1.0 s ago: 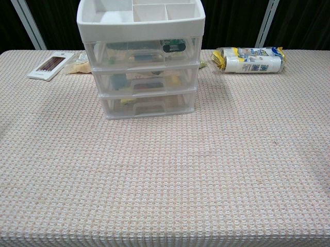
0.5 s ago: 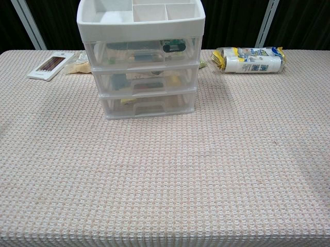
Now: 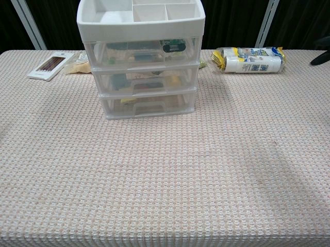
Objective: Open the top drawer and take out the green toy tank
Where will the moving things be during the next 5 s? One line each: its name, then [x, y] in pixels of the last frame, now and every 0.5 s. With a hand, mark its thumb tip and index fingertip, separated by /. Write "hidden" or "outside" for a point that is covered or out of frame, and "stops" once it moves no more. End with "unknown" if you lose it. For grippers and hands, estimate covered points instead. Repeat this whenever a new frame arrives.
green toy tank: [173, 45] [173, 45] [173, 45] [170, 45] [171, 48] [172, 51] [173, 52] [173, 52] [174, 56] [175, 69] [176, 71]
clear plastic drawer: [144, 48] [144, 48] [144, 48] [140, 48] [139, 51] [139, 54] [139, 55] [139, 55] [139, 59] [137, 71] [138, 73]
black and silver robot hand: [311, 63]/[316, 42] [197, 88]/[188, 60] [143, 80]/[139, 61] [131, 75]/[123, 60] [135, 78]/[122, 63] [139, 103]/[126, 73] [175, 82]/[153, 36] [188, 77]/[171, 43] [193, 80]/[170, 55] [203, 98]/[172, 71] [234, 107]/[187, 51]

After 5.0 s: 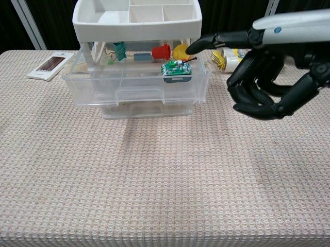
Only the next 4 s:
green toy tank: [176, 71] [176, 71] [176, 71] [177, 72] [168, 66] [193, 10] [259, 100] [236, 152] [235, 151]
black and silver robot hand: [234, 107]/[187, 51] [211, 59]/[158, 24] [187, 64]/[144, 43] [189, 76]/[153, 61] [176, 74]/[157, 62] [196, 25]/[177, 0] [263, 111]/[247, 93] [259, 151]/[238, 125] [313, 113]/[285, 42]

